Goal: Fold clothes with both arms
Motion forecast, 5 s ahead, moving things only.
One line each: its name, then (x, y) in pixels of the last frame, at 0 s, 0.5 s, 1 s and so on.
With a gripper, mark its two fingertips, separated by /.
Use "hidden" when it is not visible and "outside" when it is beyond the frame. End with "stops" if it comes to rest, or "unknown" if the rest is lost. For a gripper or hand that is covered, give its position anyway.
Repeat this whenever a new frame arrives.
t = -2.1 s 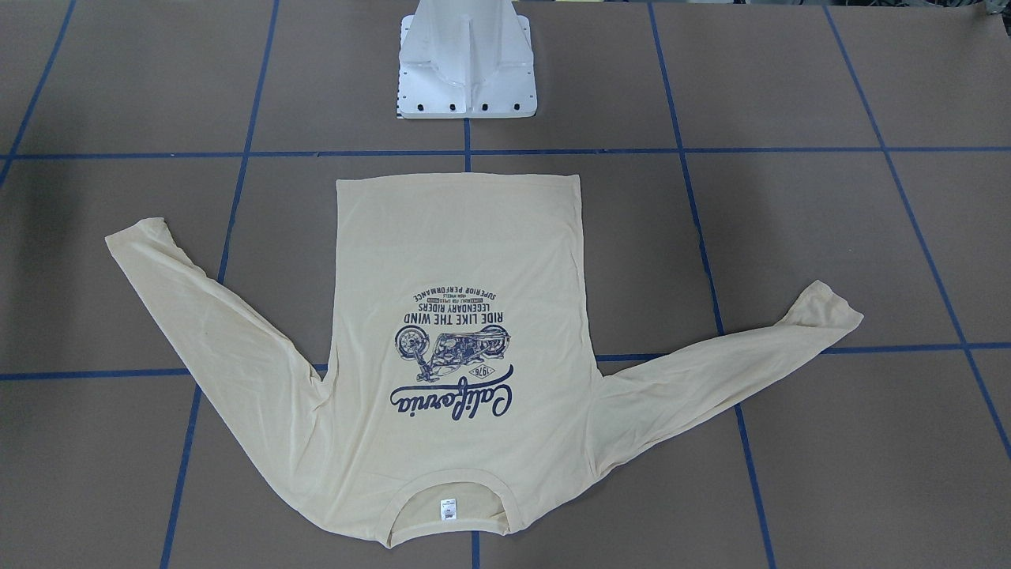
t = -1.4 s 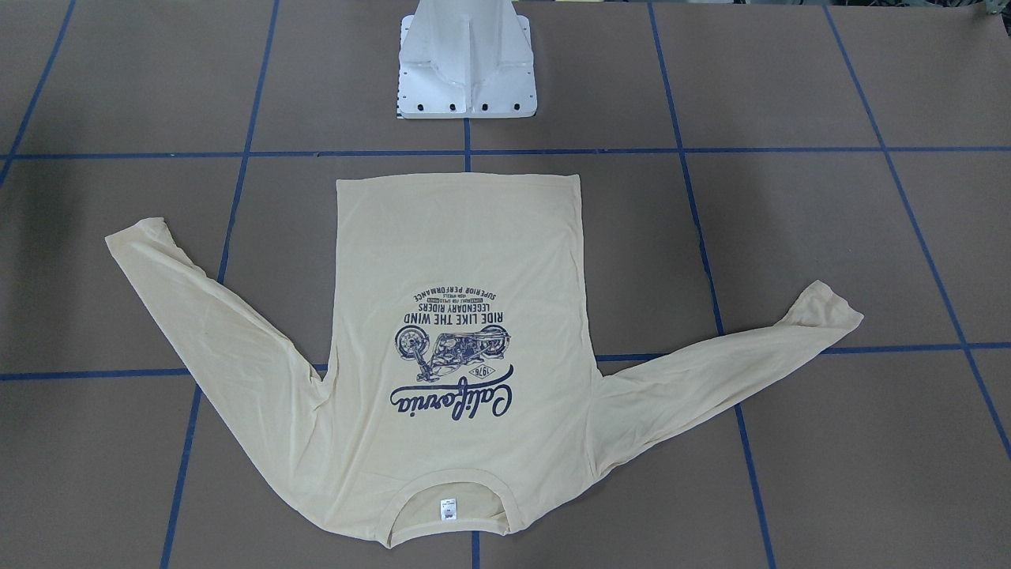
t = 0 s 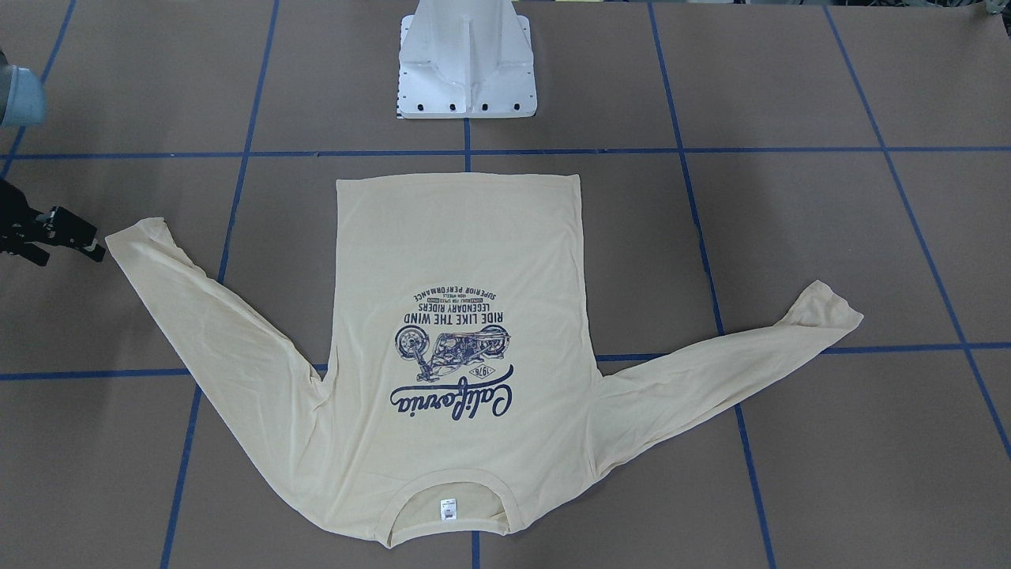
robot's left gripper: outside outside outside outside outside outside/(1003, 167) outside/(981, 170) stops
robot's right gripper: (102, 258)/(50, 262) (123, 242)/(76, 244) (120, 236)/(82, 237) (121, 239)/(85, 239) (114, 241)/(98, 241) (130, 235)/(130, 235) (143, 234)/(143, 234) (129, 247)/(103, 242) (128, 252)/(92, 244) (128, 252)/(104, 247) (129, 238)/(129, 238)

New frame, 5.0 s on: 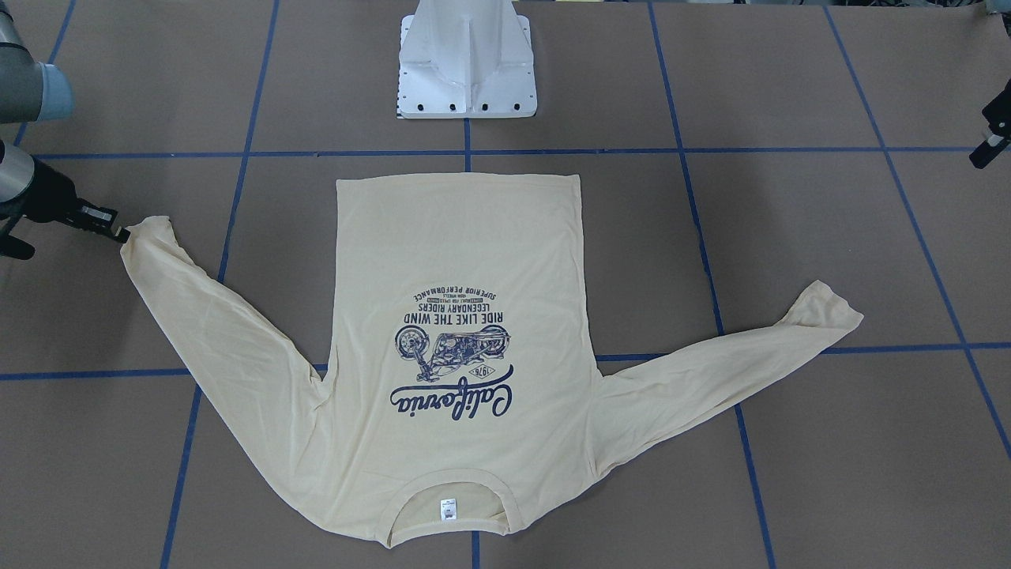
cream long-sleeved shirt: (455, 371) (464, 372) (472, 372) (481, 373) stops
robot's left gripper: outside/(977, 167) outside/(975, 166) outside/(969, 166) outside/(968, 165) outside/(968, 168) outside/(968, 170) outside/(967, 168) (992, 211)/(924, 189) (948, 269)/(890, 250) (894, 282)/(842, 265) (886, 299)/(850, 287)
robot's right gripper: (128, 239)/(128, 239) (179, 255)/(179, 255) (308, 313)/(308, 313) (514, 366)/(514, 366) (598, 368)/(598, 368) (613, 346)/(613, 346) (651, 359)/(630, 359) (693, 360)/(623, 359) (543, 359)/(478, 355) (367, 347)/(308, 348) (332, 346)/(274, 347)

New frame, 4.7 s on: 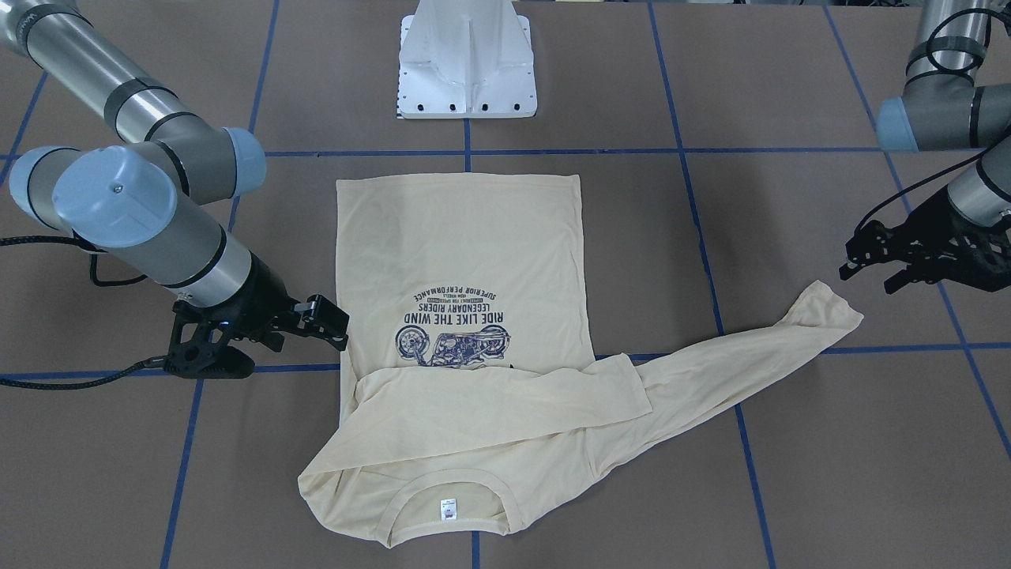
cream long-sleeved shirt: (488, 371) (488, 371) (488, 371) (488, 371) (488, 371) (488, 371) (488, 371) (488, 371) (483, 370) (476, 369) (468, 367)
robot's left gripper: (887, 289)/(842, 275) (886, 301)/(855, 291) (882, 315)/(857, 308) (881, 321)/(856, 314) (878, 323)/(854, 316) (874, 322)/(849, 315) (867, 321)/(848, 315) (854, 319)/(852, 318) (799, 316)/(799, 316) (620, 302)/(620, 302) (458, 309)/(458, 309)
robot's right gripper: (344, 346)/(285, 347) (331, 346)/(273, 347) (331, 347)/(272, 348) (332, 346)/(274, 347) (336, 346)/(278, 347) (336, 346)/(278, 347) (337, 346)/(279, 347) (335, 346)/(278, 347) (269, 349)/(210, 353) (175, 355)/(114, 365) (146, 361)/(84, 370)

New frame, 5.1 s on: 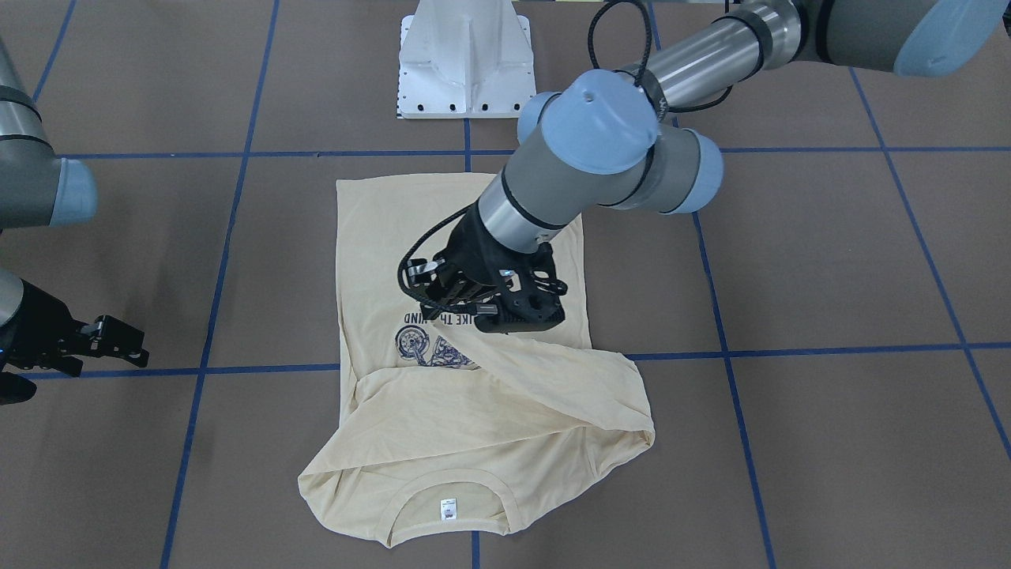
robot's left gripper: (429, 314)/(429, 314) (355, 342)/(355, 342) (338, 350)/(337, 350) (349, 338)/(304, 342) (430, 299)/(383, 297) (570, 256)/(526, 243) (631, 239)/(589, 225) stops
robot's right gripper: (145, 362)/(83, 370) (143, 362)/(82, 371) (143, 362)/(81, 370) (152, 361)/(91, 369) (253, 328)/(199, 326) (322, 254)/(277, 246) (357, 199)/(320, 183) (370, 194)/(334, 176) (365, 194)/(332, 177) stops

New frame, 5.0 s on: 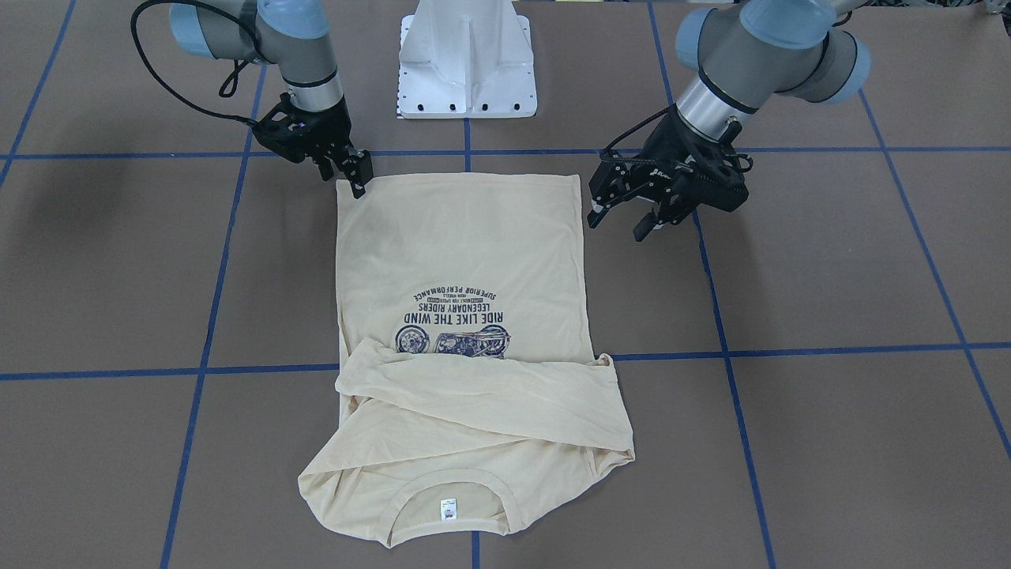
cream long-sleeved shirt: (464, 367) (464, 366) (464, 365) (463, 364) (463, 364) (463, 364) (463, 364) (463, 364) (463, 363) (460, 348) (458, 332)
robot's left gripper: (634, 239)/(591, 226) (633, 238)/(590, 224) (629, 237)/(587, 226) (585, 207)/(548, 204) (579, 181)/(543, 182) (589, 175)/(556, 178) (589, 177)/(559, 181) (587, 179)/(562, 182) (577, 183)/(571, 184) (568, 171)/(567, 171) (554, 141)/(554, 141)
robot's right gripper: (360, 197)/(331, 180) (354, 194)/(335, 184) (344, 182)/(344, 182) (335, 177)/(335, 177) (336, 177)/(336, 177) (337, 177)/(336, 177) (336, 177)/(336, 177) (336, 177)/(336, 177) (336, 178)/(336, 178) (337, 177)/(336, 177) (331, 154)/(331, 154)

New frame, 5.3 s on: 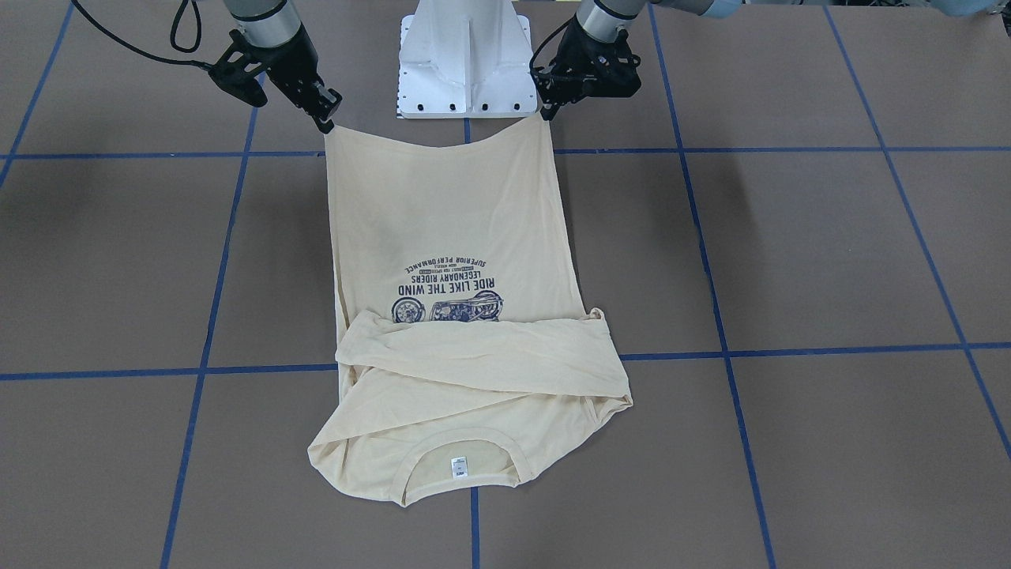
cream long-sleeved shirt: (457, 324) (455, 310) (454, 297) (454, 298) (456, 317) (458, 336) (459, 350) stops
robot's left gripper: (545, 119)/(545, 119) (543, 81)/(543, 81) (547, 86)/(547, 86) (565, 149)/(564, 149) (588, 235)/(588, 234) (608, 303)/(607, 303) (605, 349)/(605, 349) (613, 369)/(613, 369) (618, 374)/(618, 374) (626, 375)/(614, 376) (644, 384)/(623, 386)
robot's right gripper: (329, 131)/(328, 131) (314, 97)/(314, 97) (305, 117)/(305, 117) (302, 191)/(302, 191) (296, 272)/(296, 272) (300, 351)/(300, 351) (317, 403)/(317, 403) (320, 423)/(319, 423) (315, 432)/(314, 432) (316, 435)/(314, 434) (339, 449)/(307, 429)

